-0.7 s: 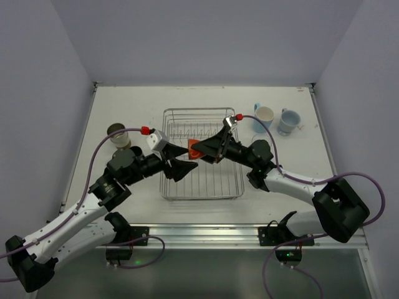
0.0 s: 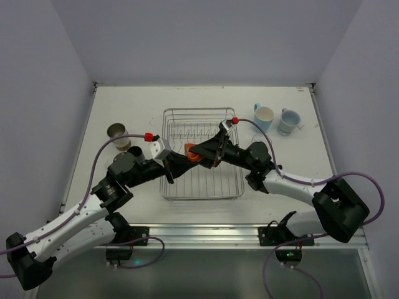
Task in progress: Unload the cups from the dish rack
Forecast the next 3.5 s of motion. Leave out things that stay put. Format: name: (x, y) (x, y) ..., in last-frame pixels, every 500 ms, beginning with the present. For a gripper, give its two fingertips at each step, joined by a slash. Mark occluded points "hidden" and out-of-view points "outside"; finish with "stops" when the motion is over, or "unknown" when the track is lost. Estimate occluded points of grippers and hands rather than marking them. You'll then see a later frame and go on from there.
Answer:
small orange cup: (193, 152) (181, 146) (166, 149) hidden (140, 183) (143, 183) stops
robot's left gripper: (196, 161)/(196, 161) (186, 155)/(186, 155) (157, 165)/(158, 165) (144, 178)/(144, 178) (148, 185)/(148, 185) (148, 186)/(152, 185) (136, 176)/(157, 171) (111, 127)/(135, 122)
robot's right gripper: (191, 149)/(188, 156) (199, 146)/(194, 154) (212, 146)/(216, 147) (221, 155)/(232, 151) (228, 162)/(240, 155) (228, 162)/(240, 155) (227, 162)/(239, 155) (246, 153)/(260, 146)

